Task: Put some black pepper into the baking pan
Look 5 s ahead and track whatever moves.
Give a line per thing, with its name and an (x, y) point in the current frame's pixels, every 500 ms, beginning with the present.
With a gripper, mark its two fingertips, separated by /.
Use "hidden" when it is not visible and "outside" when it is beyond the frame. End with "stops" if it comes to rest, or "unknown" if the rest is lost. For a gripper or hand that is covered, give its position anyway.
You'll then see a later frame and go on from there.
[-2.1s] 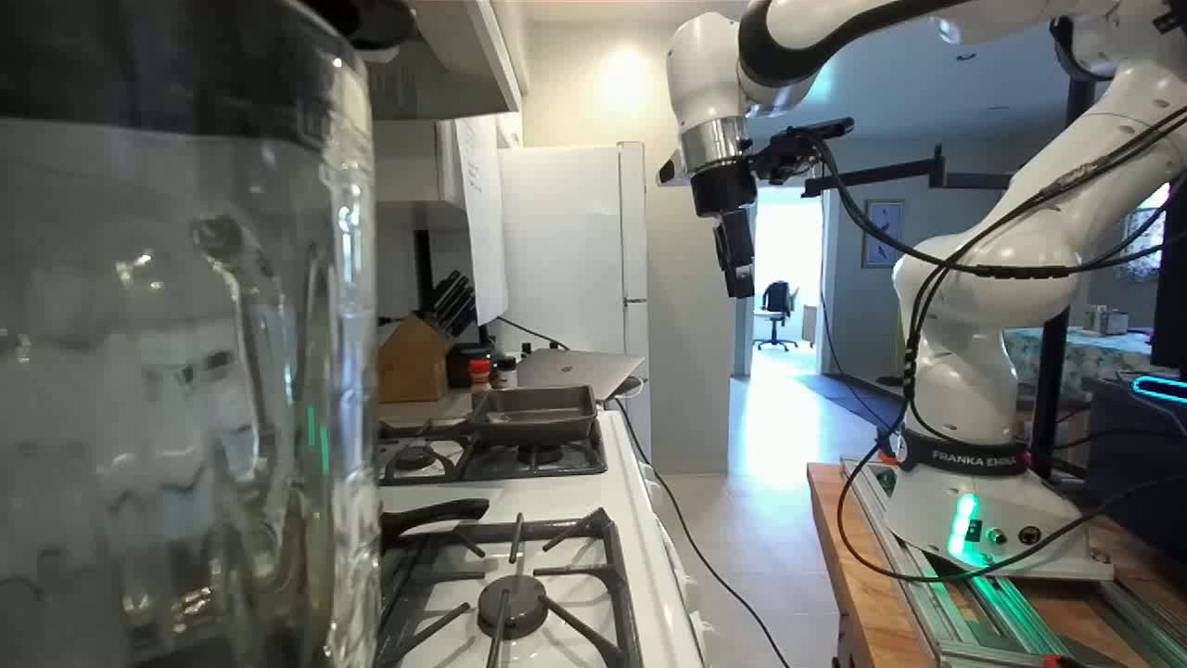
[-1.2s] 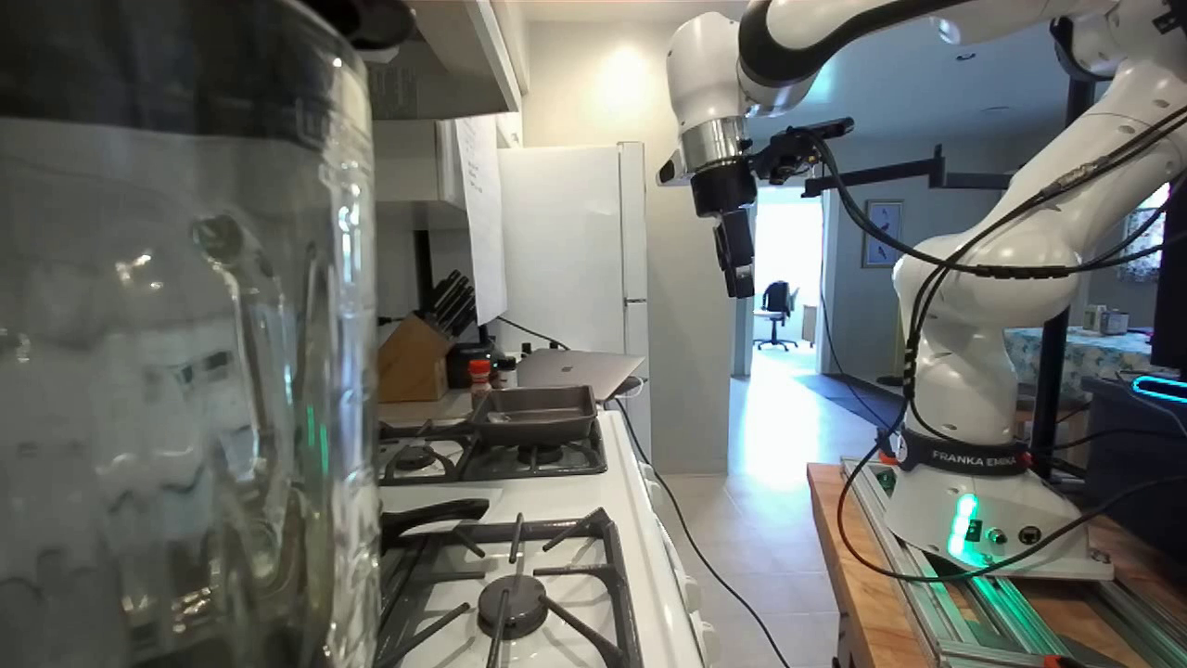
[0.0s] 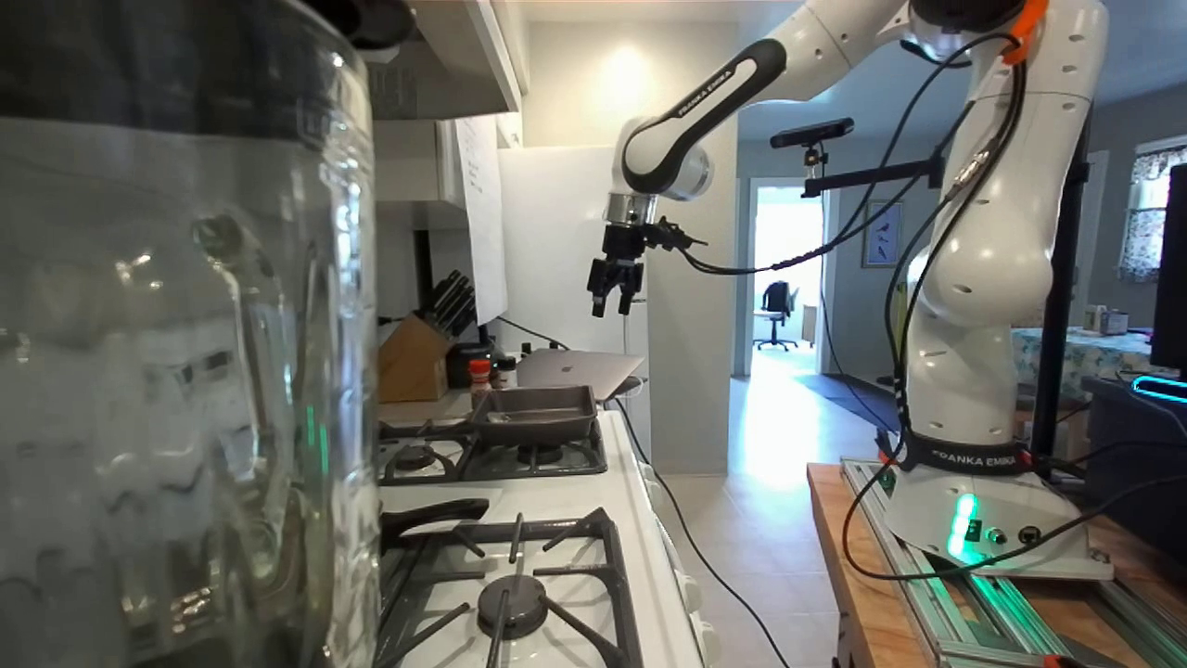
gripper: (622, 313)/(598, 317) (590, 327)/(566, 332) (588, 324)/(564, 329) (574, 343)/(549, 351) (554, 358)/(528, 367) (532, 361)/(506, 371) (526, 370)/(500, 380) (524, 372)/(498, 382) (521, 375)/(495, 385) (523, 378)/(498, 388) (516, 386)/(503, 391)

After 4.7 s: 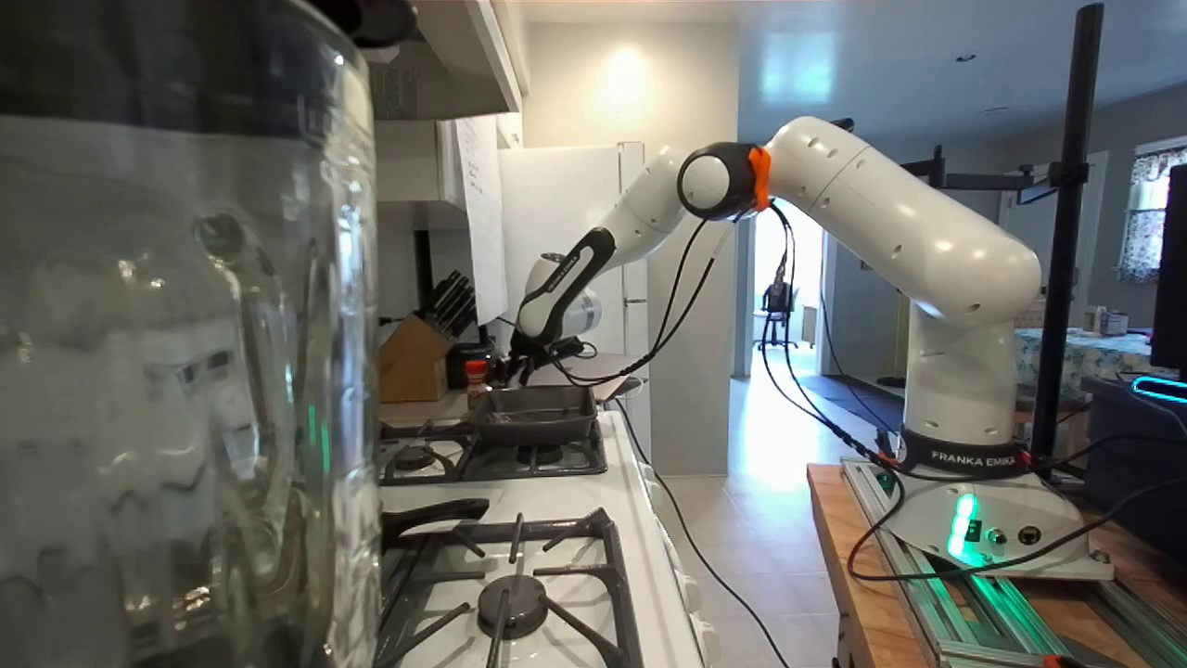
black-capped pepper bottle: (503, 380) (502, 379) (527, 354) (548, 332) (568, 310) (576, 298) (575, 295) (570, 296) stops
gripper: (521, 382)/(501, 390) (515, 385)/(502, 390) (535, 361)/(523, 368) (573, 325)/(567, 333) (583, 304)/(585, 312) (578, 309)/(586, 318) (577, 302)/(586, 312) (567, 295)/(581, 305) (557, 303)/(576, 311) (555, 304)/(575, 308) (545, 295)/(566, 294)

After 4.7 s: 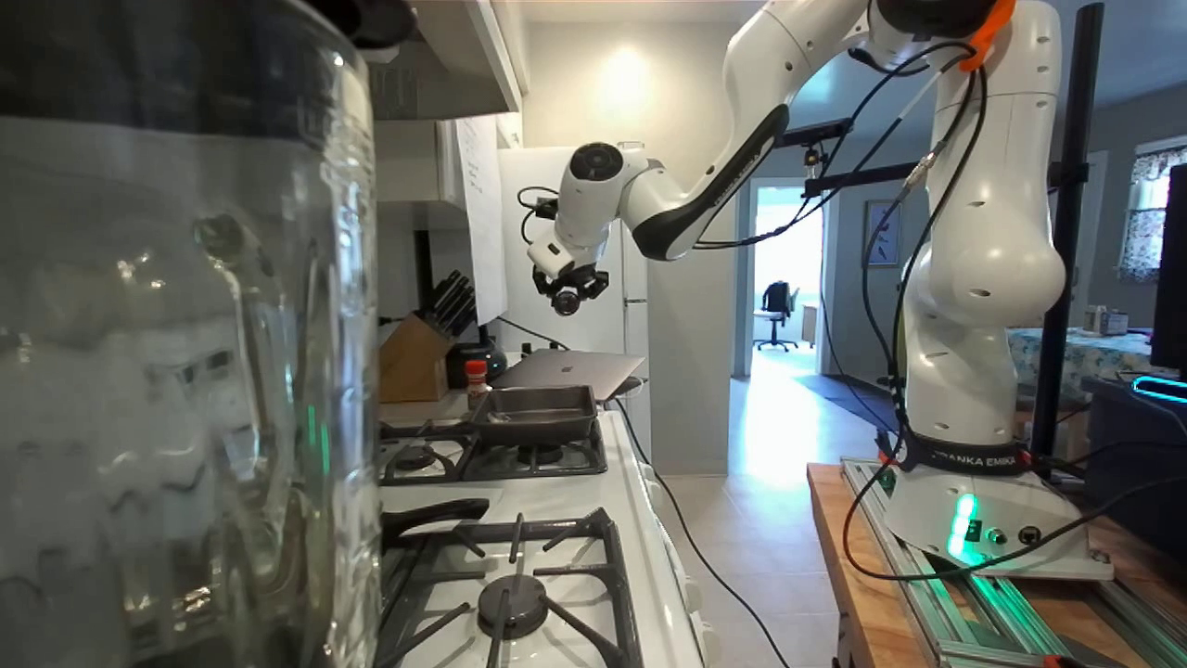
black-capped pepper bottle: (566, 299) (566, 296) (566, 294) (564, 288) (562, 283) (560, 277) (561, 271) (561, 269) (559, 272) stops
gripper: (551, 301)/(572, 304) (543, 293)/(563, 291) (544, 290)/(564, 288) (538, 281)/(559, 282) (533, 255)/(553, 256) (542, 277)/(562, 277) (549, 243)/(569, 244) (548, 250)/(569, 251) (543, 252)/(564, 252) (543, 259)/(563, 258) (537, 272)/(556, 274)

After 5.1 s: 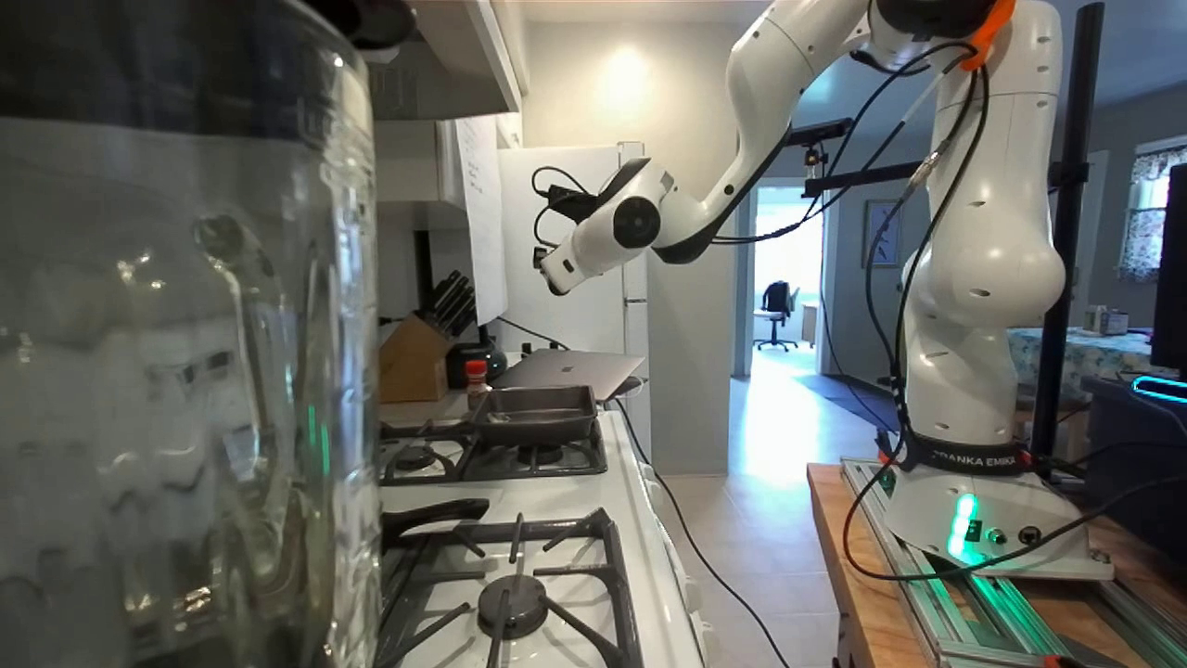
black-capped pepper bottle: (556, 276) (564, 302) (571, 327) (577, 367) (575, 366) (572, 357) (576, 342) (571, 308) (552, 315) (533, 332) (529, 341)
gripper: (539, 268)/(559, 272) (552, 279)/(570, 286) (559, 326)/(577, 334) (565, 373)/(585, 381) (567, 373)/(587, 381) (559, 356)/(579, 364) (567, 348)/(586, 356) (565, 307)/(579, 315) (554, 328)/(561, 334) (533, 341)/(534, 346) (532, 348)/(531, 353)

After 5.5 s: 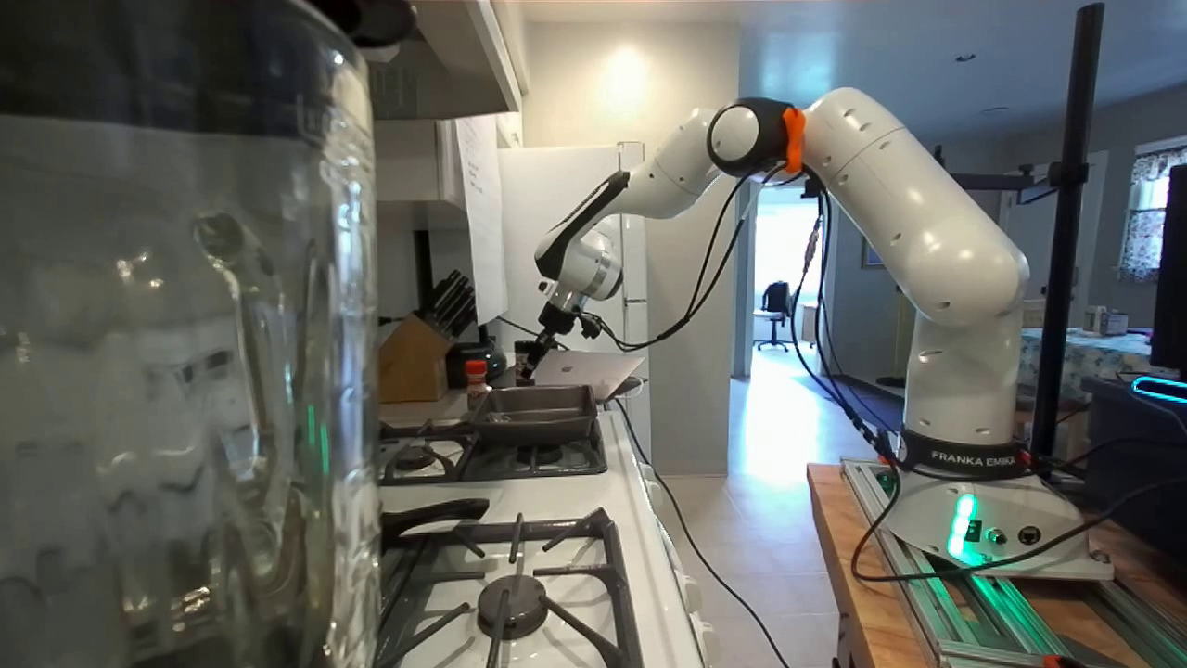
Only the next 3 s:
black-capped pepper bottle: (525, 364) (513, 378) stops
gripper: (529, 373)/(525, 377) (518, 376)/(513, 380) (515, 385)/(509, 389) (512, 385)/(505, 391) (518, 374)/(507, 383) (536, 360)/(526, 367) (572, 324)/(554, 330)

